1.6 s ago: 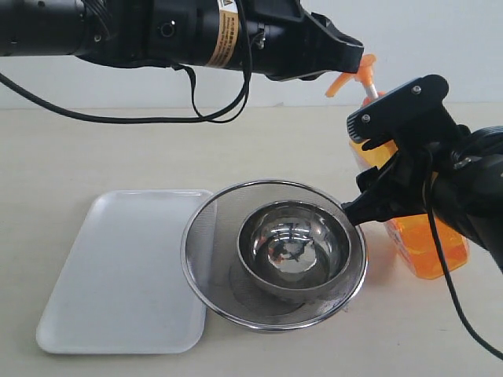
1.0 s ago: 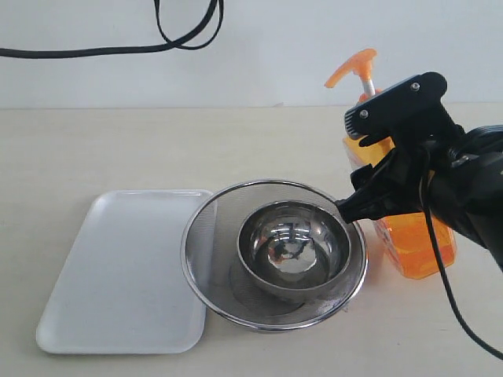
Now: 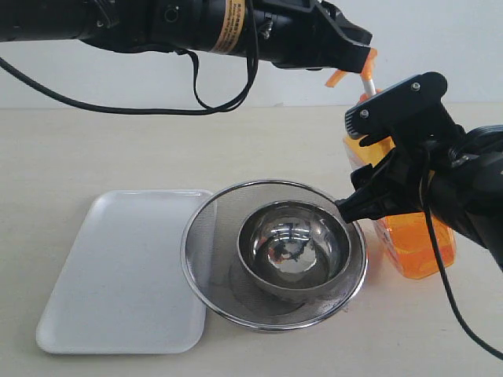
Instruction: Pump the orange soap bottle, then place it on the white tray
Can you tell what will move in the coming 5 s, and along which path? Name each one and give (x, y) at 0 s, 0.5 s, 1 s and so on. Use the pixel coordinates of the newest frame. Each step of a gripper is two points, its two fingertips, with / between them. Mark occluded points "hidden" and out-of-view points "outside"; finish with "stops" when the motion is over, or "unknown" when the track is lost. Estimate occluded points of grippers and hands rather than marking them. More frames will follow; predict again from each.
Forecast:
orange pump soap bottle: (397, 185) (400, 187) (403, 188) (402, 188) (400, 186) (398, 185) (398, 185) (381, 43) (153, 55) (56, 141) (68, 173)
robot's left gripper: (367, 45)/(370, 46) (370, 54)/(373, 55) (362, 71)/(365, 72) (362, 70)/(365, 71) (356, 56)/(359, 57) outside outside outside outside outside outside
robot's right gripper: (360, 178)/(413, 152) (362, 177)/(415, 151) (365, 177)/(417, 150) (365, 177)/(417, 150) (364, 178)/(417, 151) (361, 178)/(413, 152) (361, 176)/(413, 149) (335, 19)/outside outside outside/(48, 75) (24, 172)/(72, 129)

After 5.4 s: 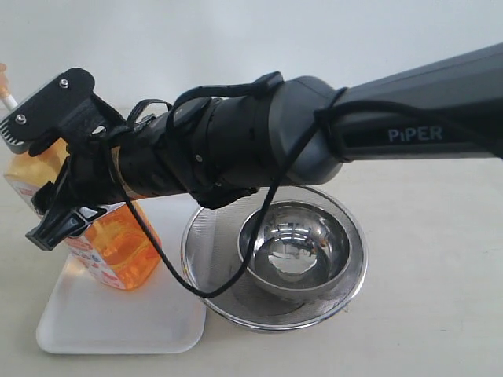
orange pump soap bottle: (74, 198) (74, 200) (79, 196) (84, 199) (91, 203) stops
robot's left gripper: outside outside outside outside outside outside outside outside outside outside/(1, 213) (14, 204)/(18, 205)
robot's right gripper: (40, 205)/(84, 162) (39, 205)/(84, 163) (42, 201)/(88, 160) (32, 198)/(95, 151) (6, 160)/(78, 112) (39, 156)/(118, 99) (75, 182)/(152, 124) (135, 137)/(137, 135) (185, 139)/(185, 139) (180, 155)/(180, 155) (146, 154)/(146, 154)

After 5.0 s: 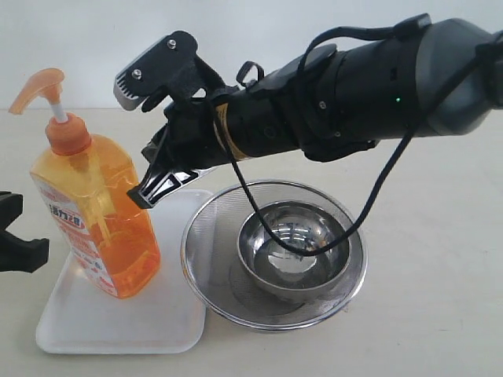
robot's left gripper: (14, 204)/(18, 205) (32, 206)/(36, 207) (38, 183)/(42, 184) (31, 182)/(35, 183) (31, 182)/(35, 183) (30, 181)/(35, 183) outside outside outside stops
robot's right gripper: (146, 154)/(146, 154) (130, 163)/(130, 163) (116, 176)/(116, 176) (105, 187)/(105, 187) (107, 185)/(107, 185) (105, 187)/(105, 187) (105, 186)/(105, 186) (171, 137)/(171, 137) (207, 137)/(207, 137) stops

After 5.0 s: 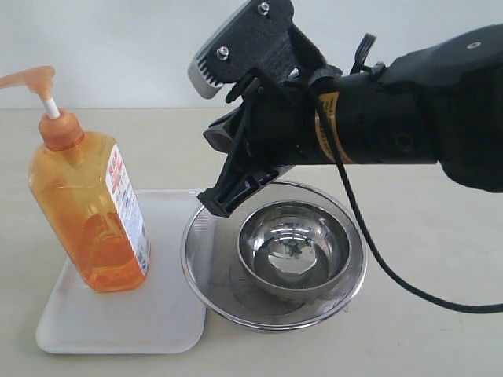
robot's right gripper: (207, 137)/(207, 136) outside outside outside outside outside outside stops

